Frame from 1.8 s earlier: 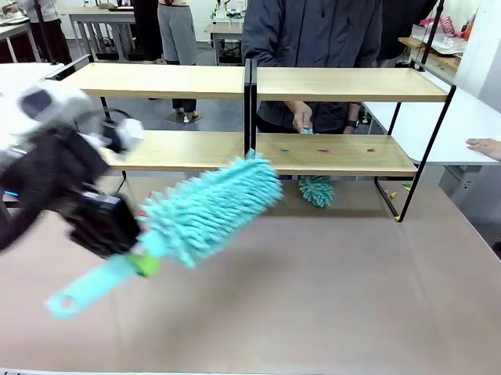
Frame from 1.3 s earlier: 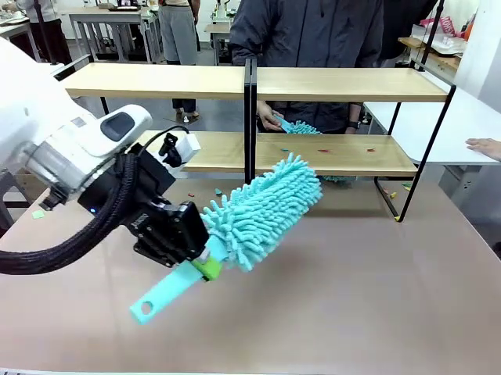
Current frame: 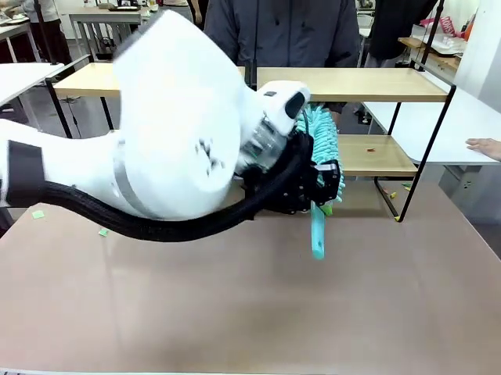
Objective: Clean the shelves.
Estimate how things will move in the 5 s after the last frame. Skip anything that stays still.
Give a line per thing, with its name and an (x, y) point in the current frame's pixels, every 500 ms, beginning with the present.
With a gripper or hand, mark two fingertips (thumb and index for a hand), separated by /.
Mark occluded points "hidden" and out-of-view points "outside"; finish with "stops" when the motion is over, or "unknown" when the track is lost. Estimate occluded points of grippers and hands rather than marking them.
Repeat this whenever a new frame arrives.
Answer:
turquoise microfiber duster: (317, 168) (286, 168) (294, 168) (292, 163) (290, 157) (318, 156) (348, 166) (359, 178) (360, 187) (352, 193) (311, 181)
teal microfiber duster: hidden hidden hidden hidden (227, 172) (160, 169) (146, 163) (166, 162) (177, 165) (182, 167) (160, 160)
magenta paper scrap: hidden (323, 151) (323, 151) hidden hidden hidden (385, 168) (380, 183) (373, 209) (366, 230) (366, 230)
red paper scrap: (371, 150) (371, 150) (371, 150) (371, 150) (371, 150) (371, 150) hidden hidden hidden hidden (405, 158)
light blue paper scrap: hidden hidden hidden hidden (206, 191) (103, 193) (49, 195) stops
small red paper scrap: hidden hidden hidden hidden (191, 195) (107, 196) (65, 197) stops
red paper scrap: hidden (108, 205) (108, 205) (108, 205) (108, 205) (90, 204) (81, 203) stops
thin pink paper scrap: hidden hidden hidden hidden (148, 195) hidden (99, 184) (99, 184) (99, 184) (99, 184) hidden
orange paper scrap: hidden hidden hidden hidden hidden hidden (125, 195) (125, 195) (125, 195) (120, 195) (96, 195)
hand on the left: outside outside outside outside outside (160, 130)/(148, 131) (170, 129)/(162, 131) (182, 127)/(176, 131) (189, 126)/(184, 131) (196, 125)/(191, 131) outside
hand on the right: outside (323, 158)/(325, 170) (319, 153)/(320, 165) (324, 151)/(325, 163) (329, 149)/(330, 161) outside outside outside outside outside (326, 154)/(327, 166)
robot's left gripper: (329, 212)/(322, 214) (301, 214)/(295, 216) (311, 216)/(305, 217) (294, 197)/(288, 198) (293, 196)/(287, 197) (321, 198)/(316, 199) (342, 213)/(336, 212) (340, 208)/(334, 207) (347, 227)/(342, 226) (319, 221)/(314, 220) (281, 224)/(276, 223)

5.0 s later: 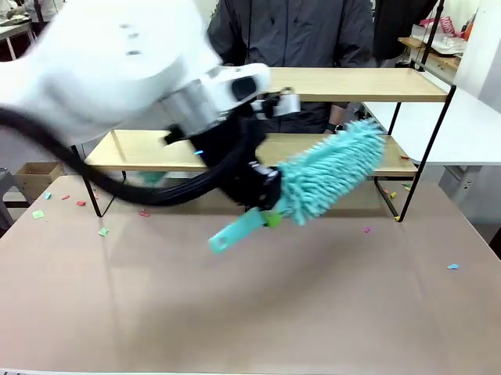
turquoise microfiber duster: (311, 181) (210, 144) (112, 105) (55, 85) (82, 97) (162, 143) (287, 193) (326, 181) (338, 165) (363, 164) (380, 162)
teal microfiber duster: (160, 160) (208, 167) (236, 172) hidden hidden hidden hidden hidden (263, 177) stops
red paper scrap: (405, 158) (405, 158) (405, 158) (405, 158) (405, 158) (405, 158) (405, 158) (405, 158) (405, 158) (404, 162) (401, 182)
hand on the left: outside outside (228, 155)/(226, 166) (229, 169)/(227, 178) (229, 167)/(227, 177) (235, 159)/(232, 171) (242, 152)/(239, 164) outside outside outside outside
hand on the right: (326, 154)/(327, 166) (324, 156)/(325, 168) (324, 160)/(325, 171) (323, 167)/(326, 177) (324, 164)/(326, 175) (328, 159)/(329, 171) (337, 156)/(337, 168) (343, 155)/(344, 167) outside outside outside
robot's left gripper: (281, 224)/(276, 223) (187, 214)/(181, 215) (101, 160)/(95, 163) (47, 137)/(43, 141) (60, 146)/(55, 150) (146, 199)/(141, 200) (249, 231)/(243, 231) (306, 206)/(300, 207) (325, 187)/(319, 189) (353, 196)/(347, 197) (369, 189)/(363, 190)

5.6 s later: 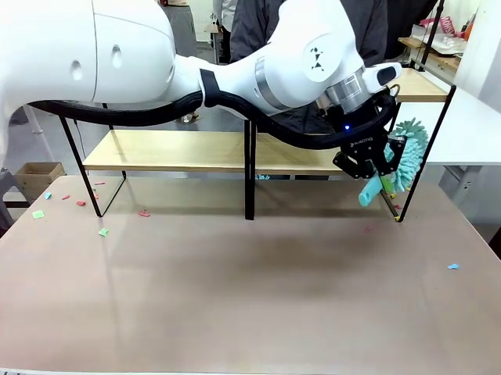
turquoise microfiber duster: (399, 160) (380, 166) (301, 177) (147, 109) (34, 49) (5, 20) (7, 20) (15, 31) (41, 141) (57, 250) (72, 273)
robot's left gripper: (389, 189)/(382, 190) (366, 194)/(360, 194) (270, 204)/(264, 204) (74, 183)/(72, 186) outside outside outside outside outside outside outside
robot's right gripper: outside outside outside outside outside outside outside outside outside (457, 216)/(451, 184) (461, 251)/(442, 219)

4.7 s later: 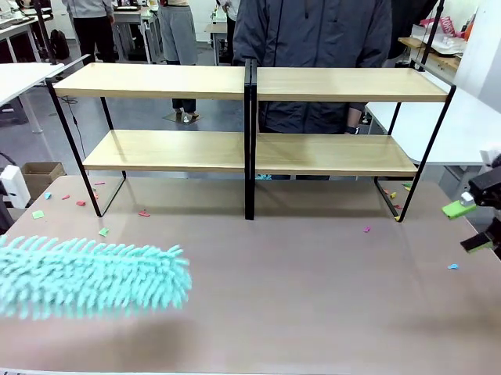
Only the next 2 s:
turquoise microfiber duster: (59, 277) (80, 270) (100, 263) (110, 259) (117, 280)
robot's left gripper: outside outside (3, 271)/(12, 288) (39, 216)/(36, 233) (7, 172)/outside

